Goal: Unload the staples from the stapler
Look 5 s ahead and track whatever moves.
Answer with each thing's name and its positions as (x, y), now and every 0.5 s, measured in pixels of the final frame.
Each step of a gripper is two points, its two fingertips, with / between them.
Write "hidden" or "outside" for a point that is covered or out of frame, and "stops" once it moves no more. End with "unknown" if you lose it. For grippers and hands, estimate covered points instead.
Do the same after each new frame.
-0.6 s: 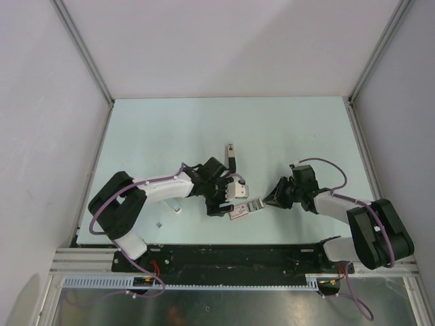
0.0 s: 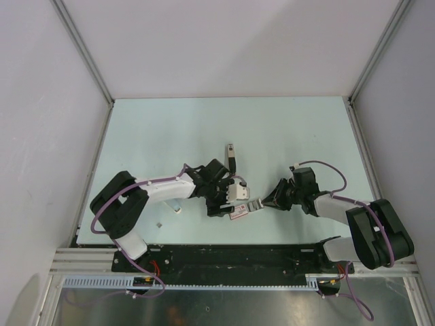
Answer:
red and white staple box: (246, 209) (245, 210) (244, 210) (242, 212) (239, 213) (237, 213) (236, 214) (242, 214) (238, 212) stops
robot's left gripper: (223, 198)/(223, 216) (225, 198)/(225, 215) (227, 197)/(227, 214) (227, 197)/(227, 214) (228, 197)/(227, 214) (228, 197)/(227, 214) (227, 197)/(227, 214) (227, 197)/(227, 213) (232, 193)/(231, 211) (239, 200)/(238, 216) (239, 200)/(238, 216)
robot's right gripper: (262, 202)/(264, 203) (262, 203)/(263, 203) (259, 204)/(259, 204) (255, 206)/(255, 206) (250, 208)/(250, 208) (246, 209)/(247, 209) (244, 211)/(248, 212) (253, 214)/(254, 215) (246, 211)/(254, 215) (246, 211)/(253, 215) (254, 210)/(262, 214)

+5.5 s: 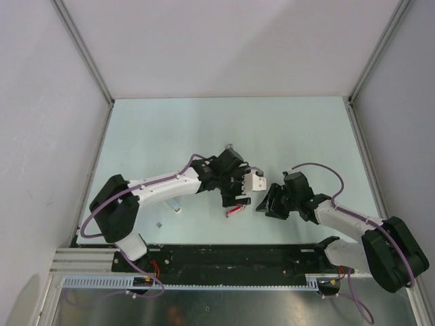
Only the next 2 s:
robot's left gripper: (239, 184)/(239, 204) (238, 190)/(237, 210) (233, 199)/(232, 217) (232, 191)/(232, 207) (226, 175)/(231, 196)

